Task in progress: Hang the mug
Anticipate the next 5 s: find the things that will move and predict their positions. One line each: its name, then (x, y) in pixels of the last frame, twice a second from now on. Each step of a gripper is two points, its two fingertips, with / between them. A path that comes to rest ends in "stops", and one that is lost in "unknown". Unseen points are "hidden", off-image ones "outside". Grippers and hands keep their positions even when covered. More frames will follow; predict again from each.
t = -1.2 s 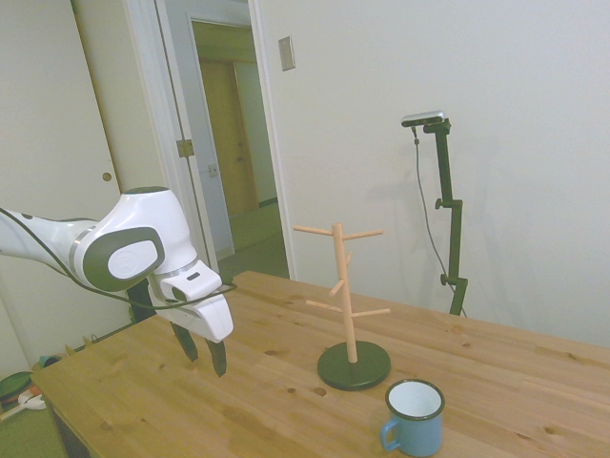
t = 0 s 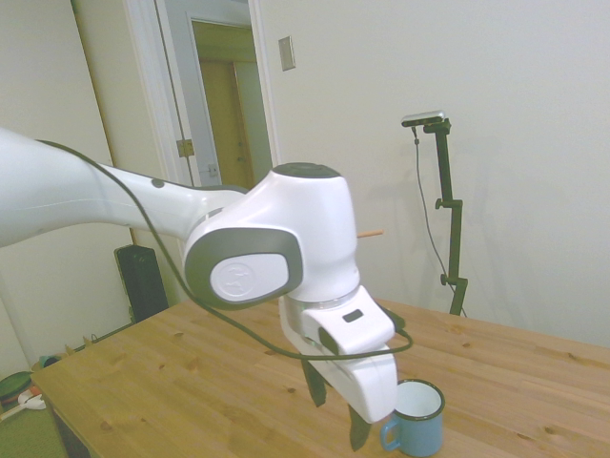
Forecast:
blue enamel mug: (414, 418) (414, 418) (414, 418) (414, 418) (414, 418) (414, 418) (414, 418) (408, 416) (396, 398) (385, 369) (373, 309)
gripper: (355, 441)/(321, 401) (416, 439)/(376, 394) (473, 443)/(425, 395) (494, 449)/(446, 401) (476, 440)/(432, 398) (462, 438)/(421, 400) (444, 439)/(411, 407) (429, 435)/(416, 421) (418, 428)/(417, 428) (402, 386)/(402, 386) (392, 320)/(392, 320)

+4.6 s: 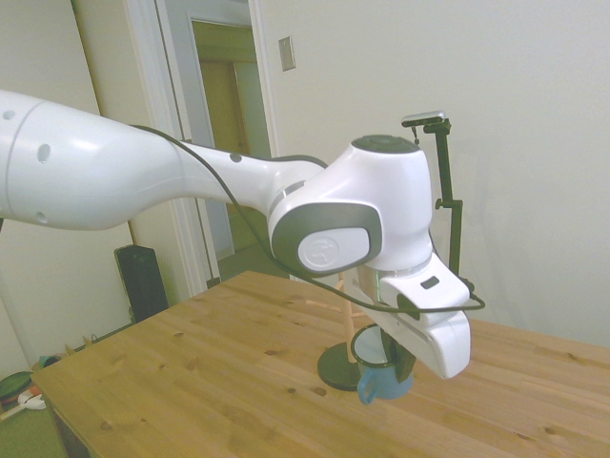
blue enamel mug: (383, 364) (370, 295) (378, 249) (396, 231) (399, 223) (402, 215) (402, 209) (385, 214) (379, 231) (377, 251) (377, 263)
gripper: (401, 375)/(401, 375) (389, 301)/(389, 301) (400, 251)/(400, 251) (415, 231)/(415, 231) (420, 226)/(420, 226) (420, 217)/(420, 217) (418, 207)/(418, 207) (401, 214)/(401, 214) (392, 215)/(392, 215) (394, 219)/(394, 219) (401, 215)/(393, 214)

